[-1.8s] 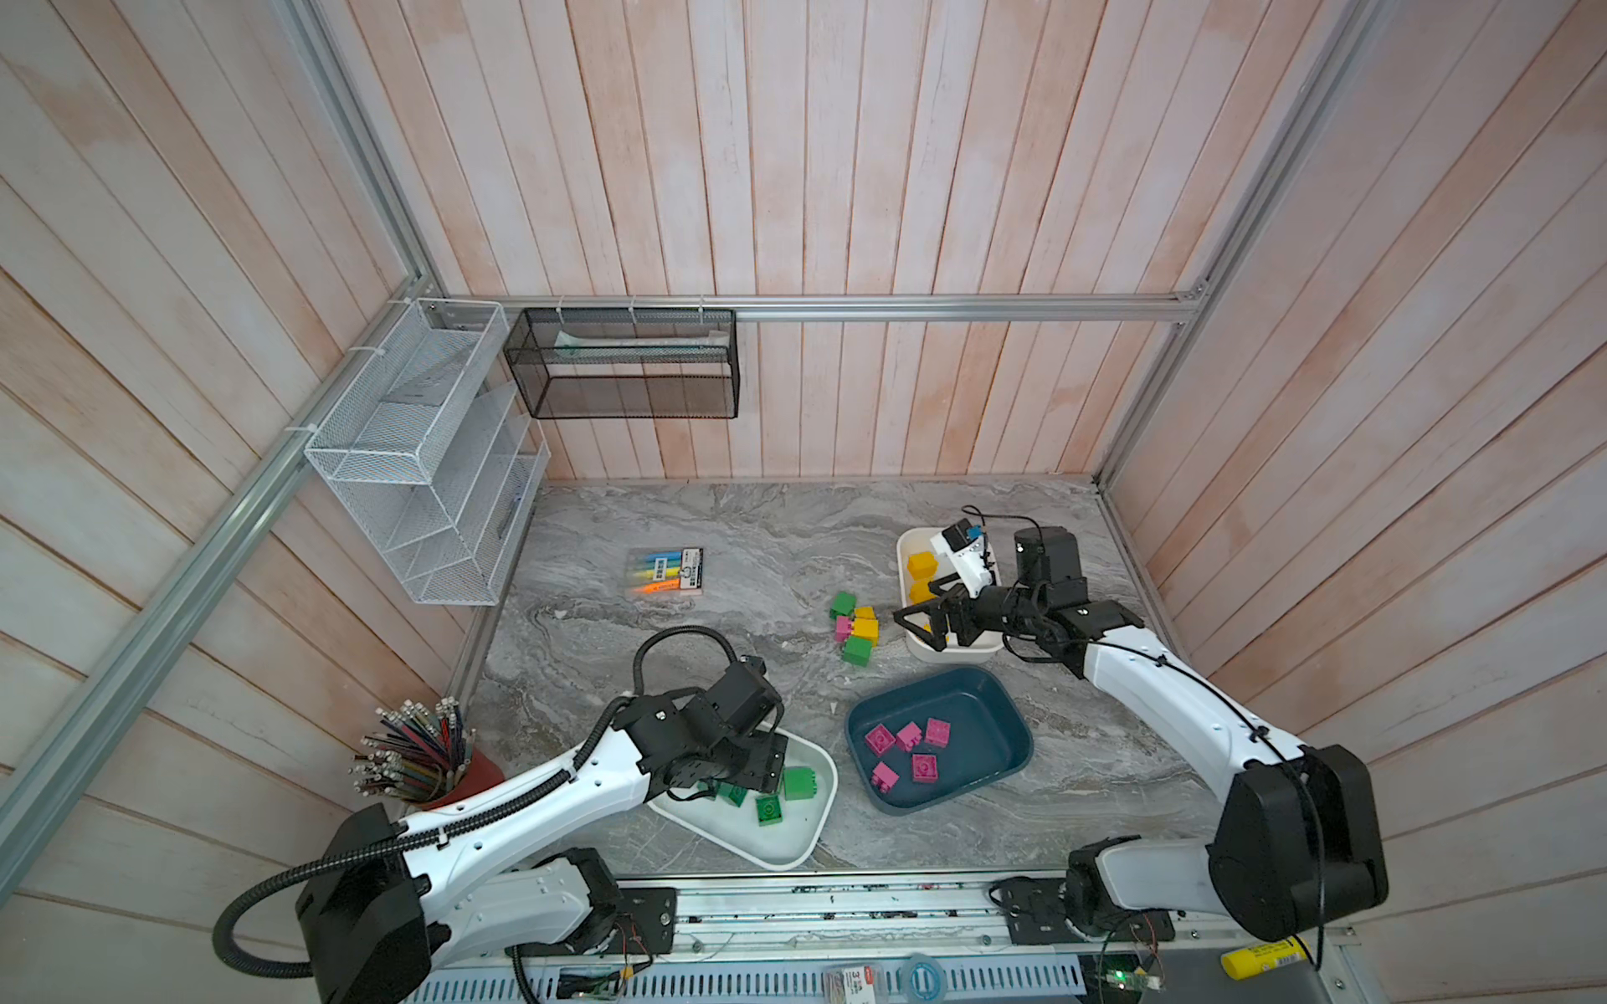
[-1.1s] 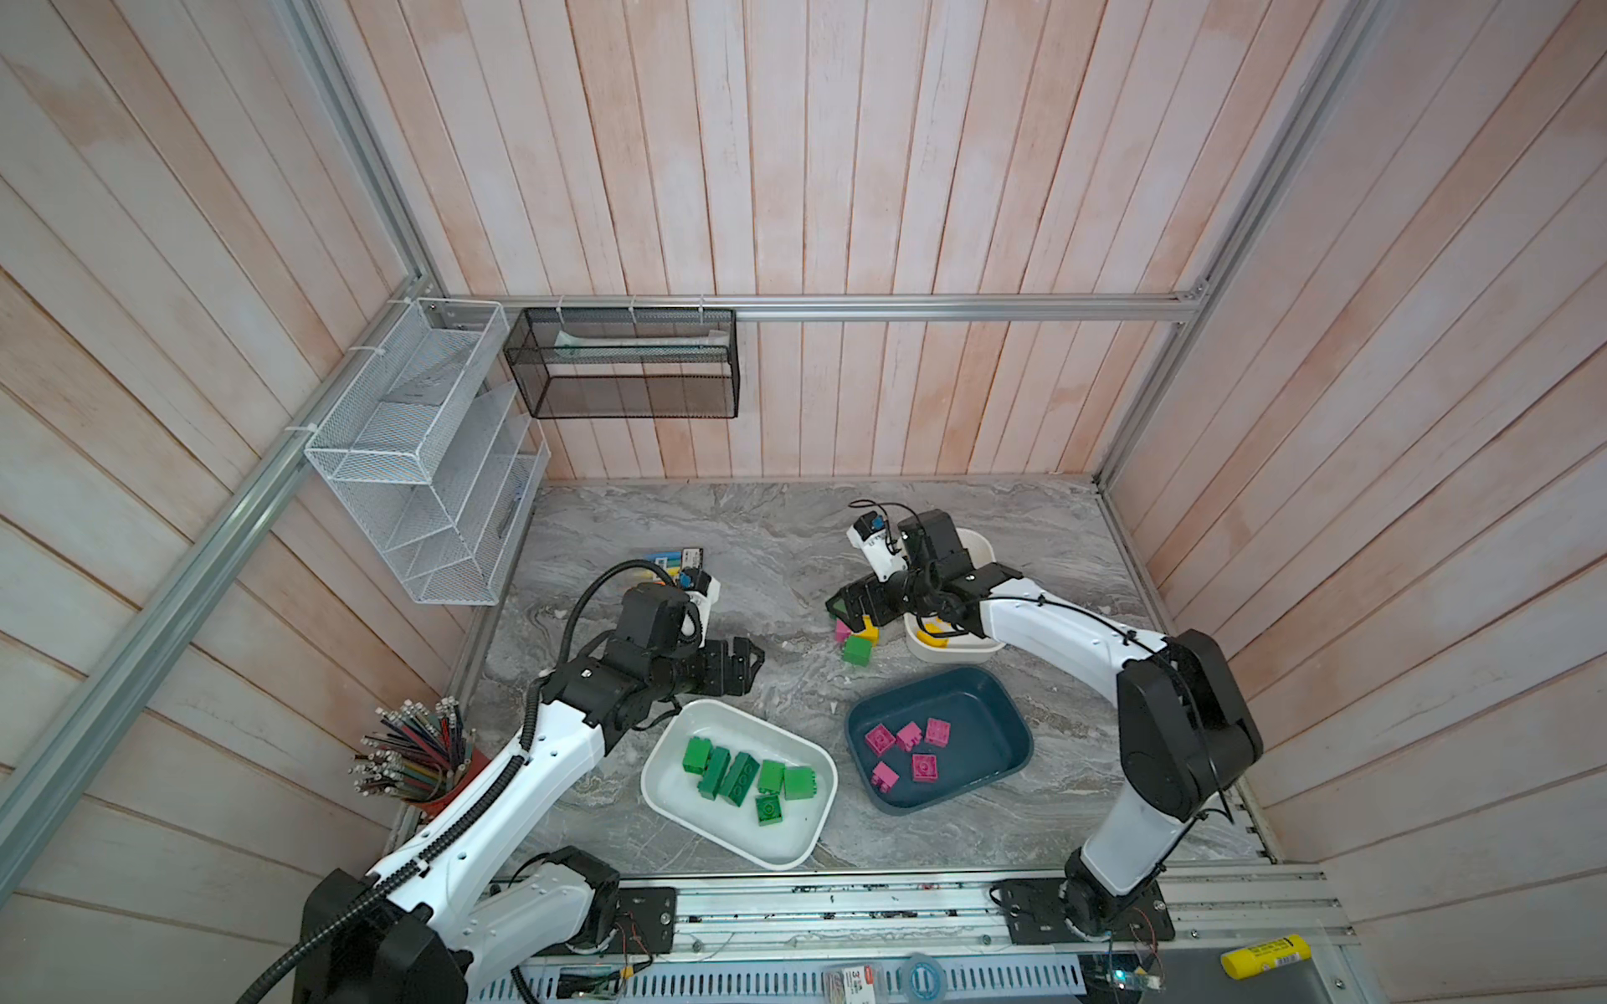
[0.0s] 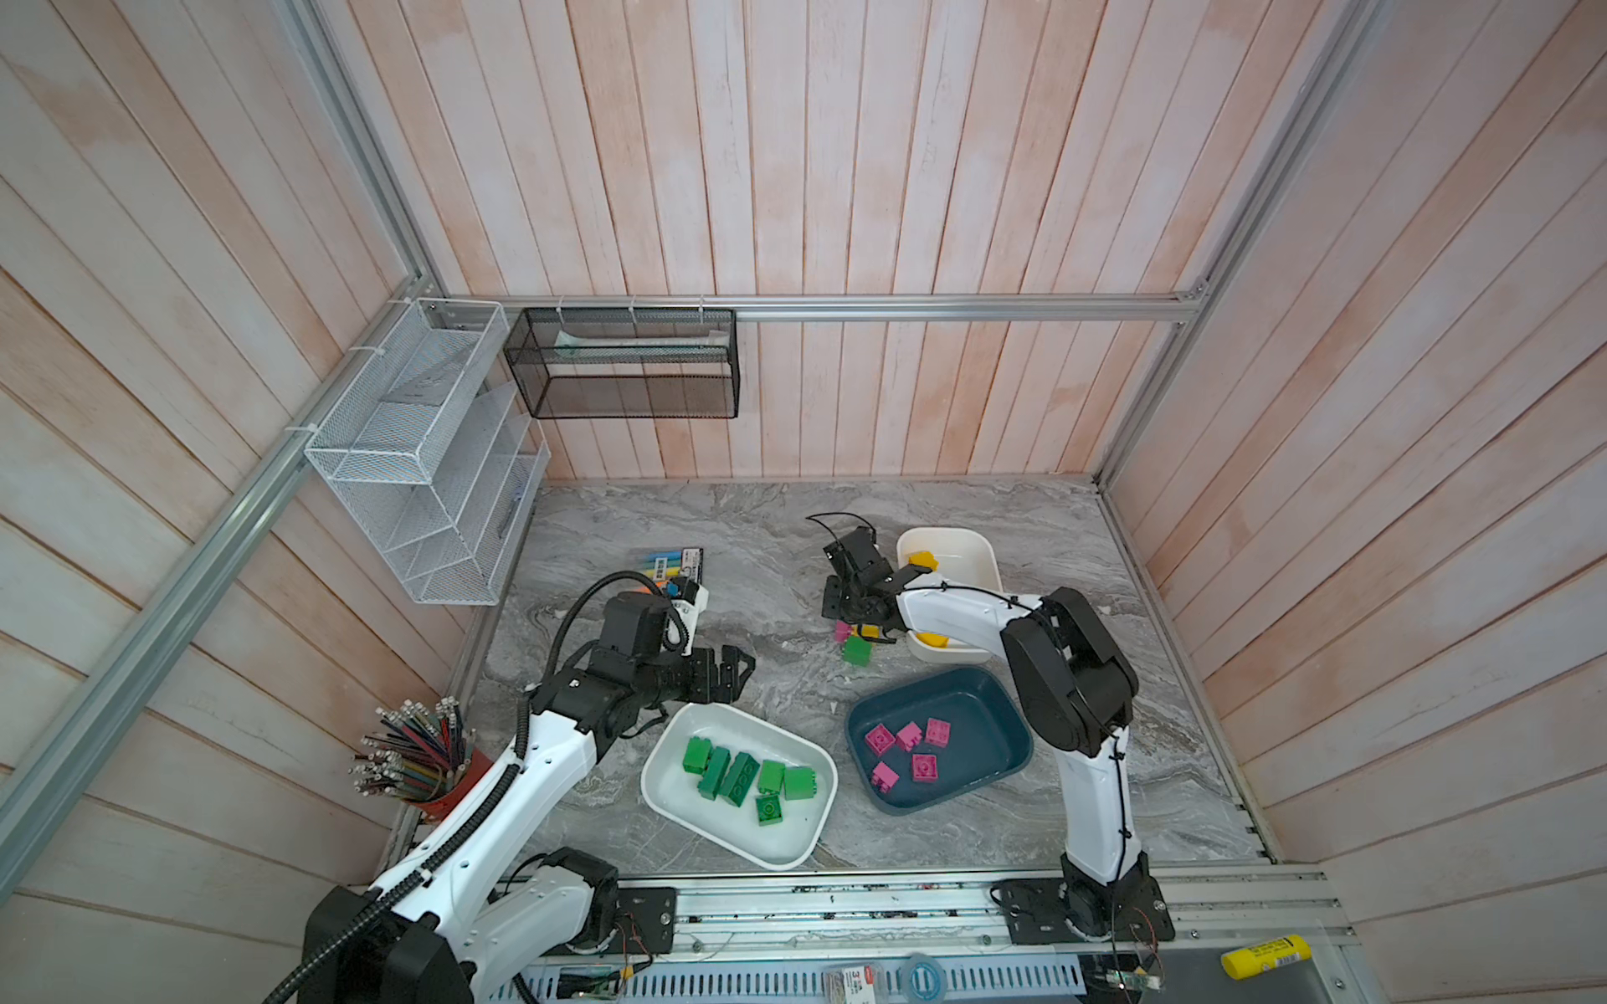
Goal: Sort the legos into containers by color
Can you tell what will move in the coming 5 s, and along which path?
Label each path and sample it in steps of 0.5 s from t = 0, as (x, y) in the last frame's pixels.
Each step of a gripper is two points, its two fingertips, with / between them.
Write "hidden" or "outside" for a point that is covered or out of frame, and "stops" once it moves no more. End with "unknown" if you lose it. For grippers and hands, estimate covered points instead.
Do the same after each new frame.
green square lego brick: hidden hidden hidden hidden hidden (781, 789) (774, 836) stops
robot's left gripper: (697, 660)/(752, 665) (697, 663)/(752, 668) (698, 665)/(753, 671) (698, 666)/(753, 671) (689, 658)/(745, 661) (674, 638)/(730, 637) stops
robot's right gripper: (827, 598)/(856, 602) (824, 591)/(849, 594) (826, 600)/(845, 600) (831, 598)/(850, 596) (800, 623)/(818, 615) (759, 799)/(764, 776) (760, 785)/(770, 739) (810, 635)/(844, 619) (820, 637)/(851, 629) (826, 637)/(847, 631) (826, 626)/(839, 623)

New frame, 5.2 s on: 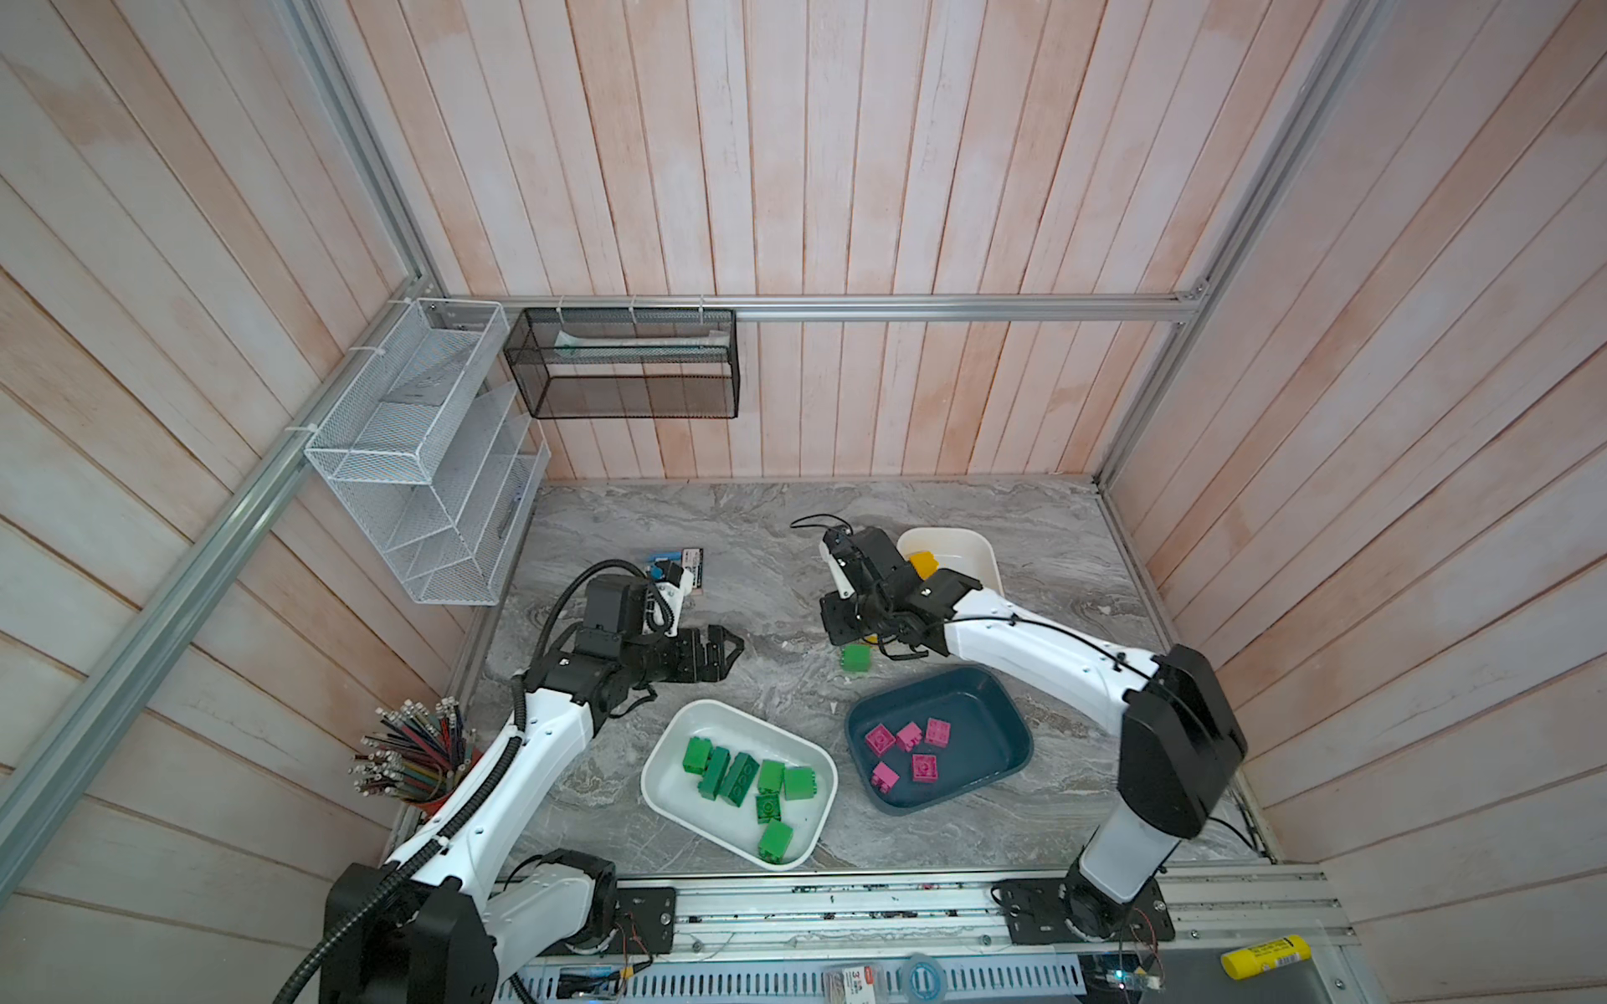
green square lego brick: (854, 658) (854, 658) (854, 658) (854, 658) hidden hidden hidden (786, 675) (751, 801) (735, 813) (728, 818)
robot's right gripper: (823, 615)/(838, 610) (891, 719)/(906, 715) (921, 725)/(937, 724) (916, 729)/(954, 725) (835, 669)/(869, 646) (834, 675)/(852, 642) (849, 669)/(857, 653) (783, 690)/(788, 670) (753, 819)/(753, 796) (762, 784)/(767, 737) (853, 666)/(876, 625)

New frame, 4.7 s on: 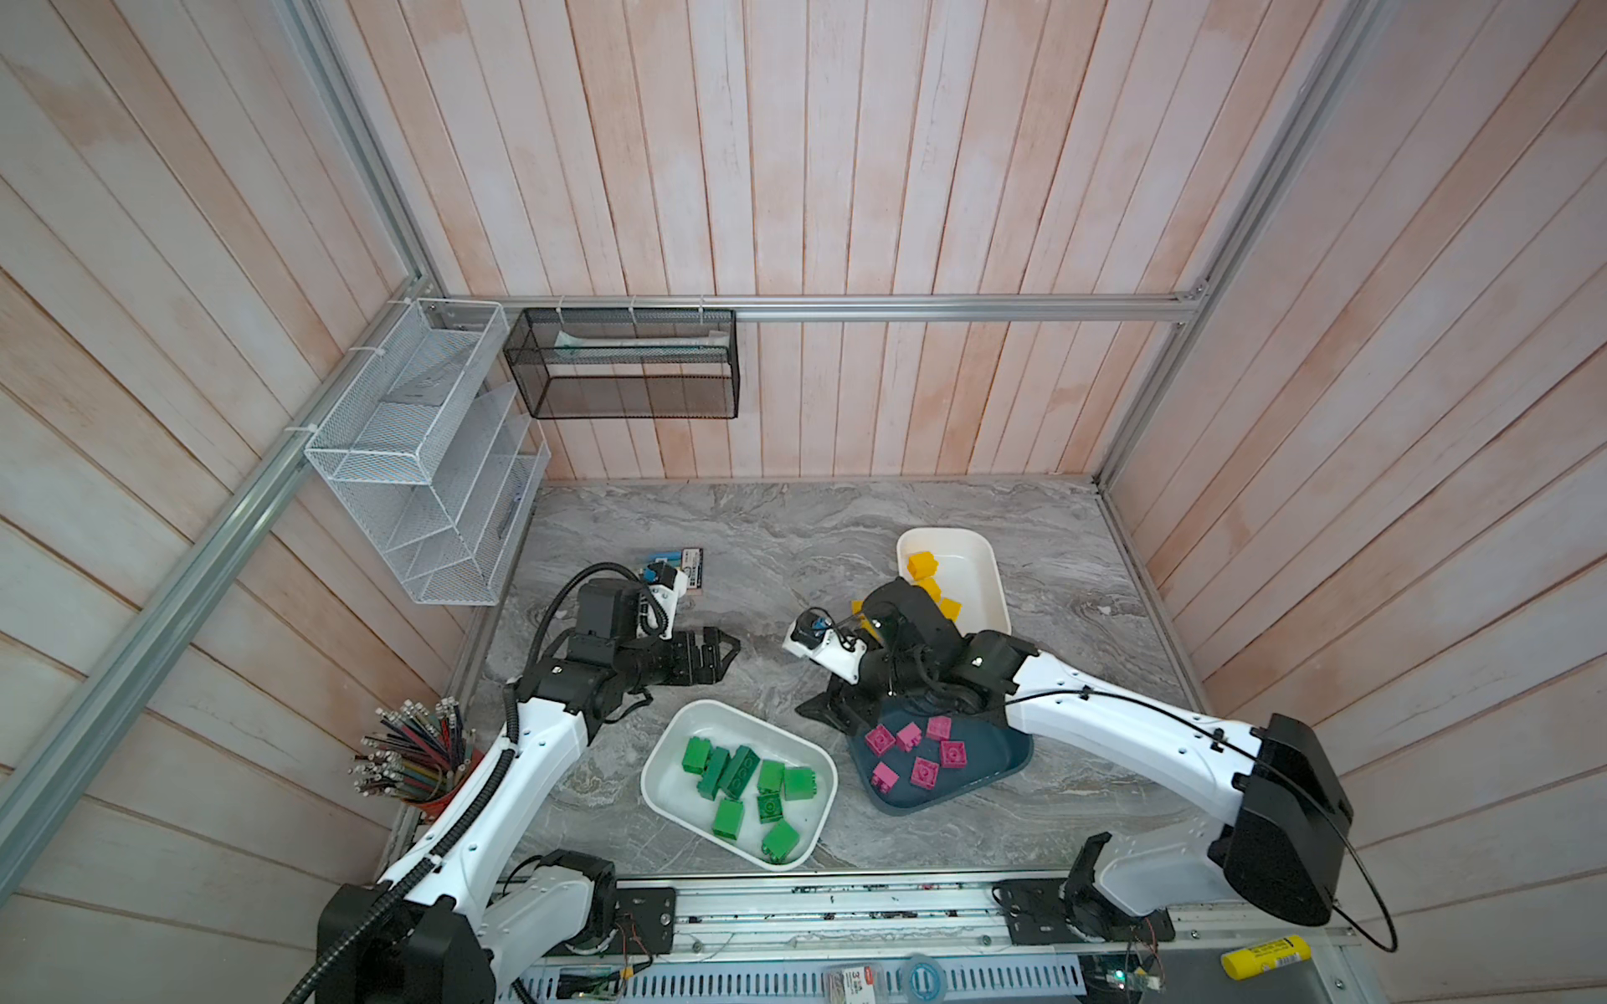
yellow square lego brick: (871, 633) (871, 633) hidden hidden hidden hidden hidden hidden (956, 591) stops
robot's left gripper: (685, 647)/(738, 647) (689, 647)/(740, 647) (689, 646)/(740, 647) (689, 647)/(741, 648) (705, 642)/(752, 643) (720, 631)/(762, 631) stops
robot's right gripper: (799, 709)/(815, 662) (861, 652)/(883, 612) (859, 651)/(875, 617) (867, 644)/(874, 629) (871, 597)/(881, 580) (948, 581)/(962, 571) (930, 592)/(957, 573) (843, 616)/(860, 584) (858, 615)/(867, 584) (854, 621)/(859, 596) (848, 615)/(851, 600)

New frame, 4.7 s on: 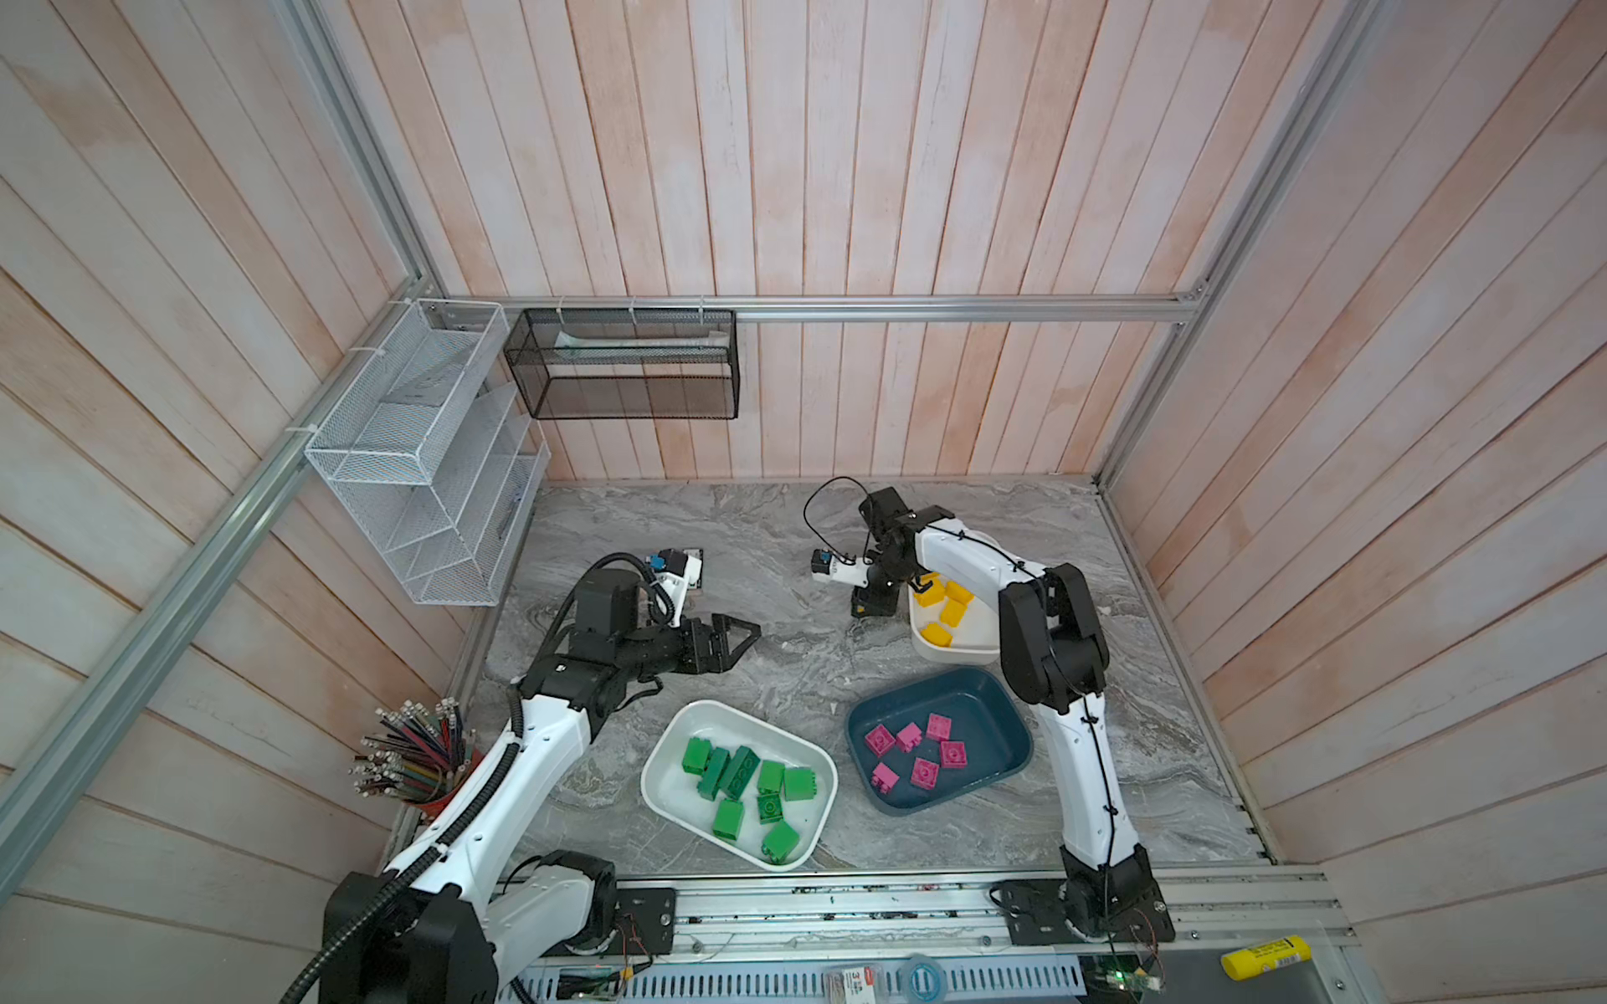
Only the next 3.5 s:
robot's left gripper: (715, 631)/(759, 631) (716, 632)/(759, 633) (721, 631)/(763, 630) (691, 621)/(742, 616) (603, 602)/(660, 589) stops
robot's right gripper: (853, 616)/(856, 600) (857, 599)/(861, 583) (947, 582)/(959, 571) (948, 589)/(980, 567) (1038, 601)/(1102, 607) (1043, 606)/(1106, 614) (1035, 603)/(1098, 609) (1030, 598)/(1092, 604)

